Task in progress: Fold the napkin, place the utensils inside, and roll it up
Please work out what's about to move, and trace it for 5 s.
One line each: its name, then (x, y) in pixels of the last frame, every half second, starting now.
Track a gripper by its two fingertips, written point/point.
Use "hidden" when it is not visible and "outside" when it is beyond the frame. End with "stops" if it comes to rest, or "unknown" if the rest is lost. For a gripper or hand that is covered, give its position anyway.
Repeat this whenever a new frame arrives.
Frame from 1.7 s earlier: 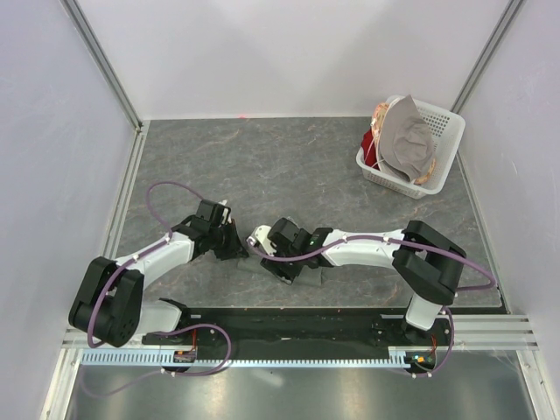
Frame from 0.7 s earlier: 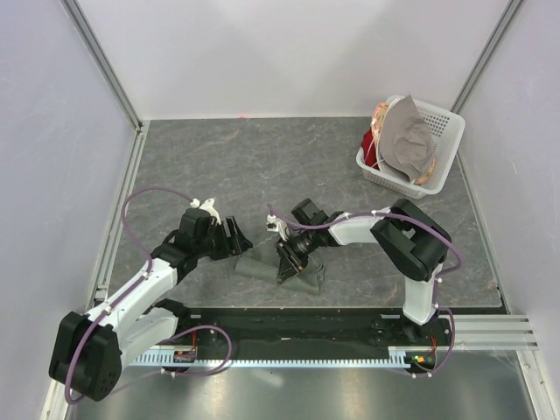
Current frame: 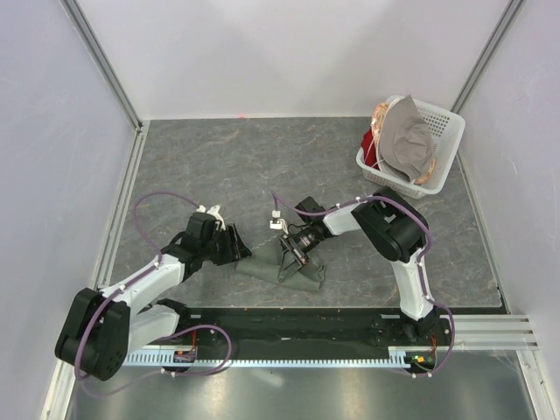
robot's left gripper: (239, 256)/(250, 253) (246, 256)/(246, 256) (247, 254)/(247, 254) (247, 255)/(247, 255) (248, 255)/(248, 255) (250, 254)/(250, 254) (251, 254)/(251, 254) (250, 254)/(251, 253) (238, 245)/(252, 241) (234, 244)/(247, 241) (243, 250)/(247, 249)
robot's right gripper: (280, 281)/(281, 280) (280, 279)/(282, 278) (286, 267)/(297, 253) (303, 279)/(317, 265) (307, 280)/(320, 269) (287, 263)/(303, 244) (274, 282)/(283, 262) (275, 278)/(284, 259) (281, 273)/(289, 258) (278, 269)/(283, 260) (273, 268)/(277, 261)

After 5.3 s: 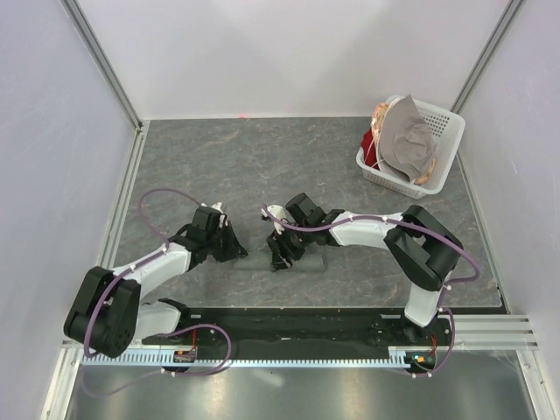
robot's left gripper: (245, 253)/(245, 253) (246, 252)/(246, 252) (246, 252)/(246, 252) (247, 252)/(247, 252) (246, 251)/(248, 250) (232, 237)/(250, 233) (229, 243)/(245, 240) (238, 247)/(249, 244) (247, 250)/(247, 250) stops
robot's right gripper: (273, 269)/(280, 259) (268, 273)/(278, 251) (273, 277)/(281, 257) (274, 272)/(282, 251) (277, 266)/(283, 247) (277, 260)/(281, 250) (277, 264)/(283, 259) (277, 264)/(283, 263) (276, 263)/(283, 262) (276, 251)/(287, 237) (273, 271)/(282, 250)

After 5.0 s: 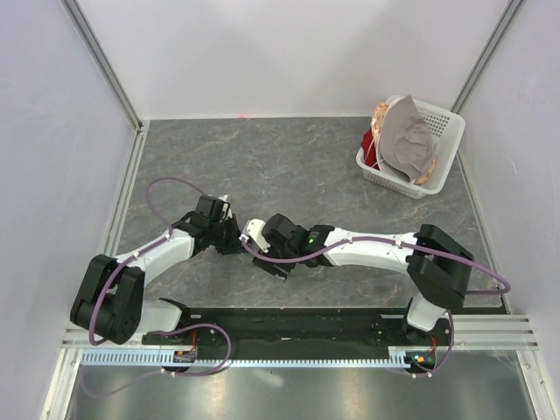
robot's left gripper: (248, 249)/(248, 249) (249, 249)/(249, 249) (237, 243)/(253, 239) (232, 248)/(247, 244) (237, 252)/(248, 249) (244, 250)/(245, 250) (244, 246)/(245, 246) (246, 248)/(246, 248) (241, 248)/(255, 244) (234, 245)/(249, 241) (238, 247)/(248, 245)
robot's right gripper: (273, 271)/(282, 250) (277, 272)/(285, 253) (278, 270)/(282, 260) (274, 269)/(278, 265) (276, 269)/(278, 269) (276, 256)/(284, 250) (270, 267)/(280, 246) (276, 269)/(285, 248) (281, 261)/(286, 252) (277, 260)/(281, 256) (279, 261)/(283, 261)

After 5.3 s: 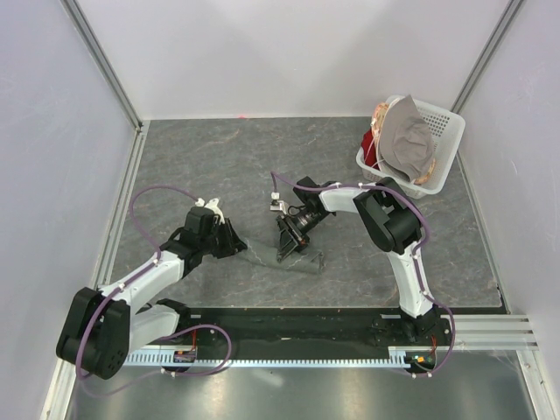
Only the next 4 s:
robot's left gripper: (243, 247)/(245, 246) (246, 245)/(246, 245) (248, 247)/(248, 247) (245, 247)/(252, 245) (240, 241)/(251, 239) (244, 247)/(251, 245) (246, 247)/(250, 246) (227, 245)/(251, 238) (170, 218)/(193, 203)
robot's right gripper: (279, 260)/(283, 261) (279, 246)/(290, 230) (282, 266)/(291, 243) (282, 266)/(285, 258) (281, 268)/(283, 264) (280, 269)/(283, 266) (281, 262)/(290, 251) (282, 243)/(296, 228) (331, 216)/(352, 211)

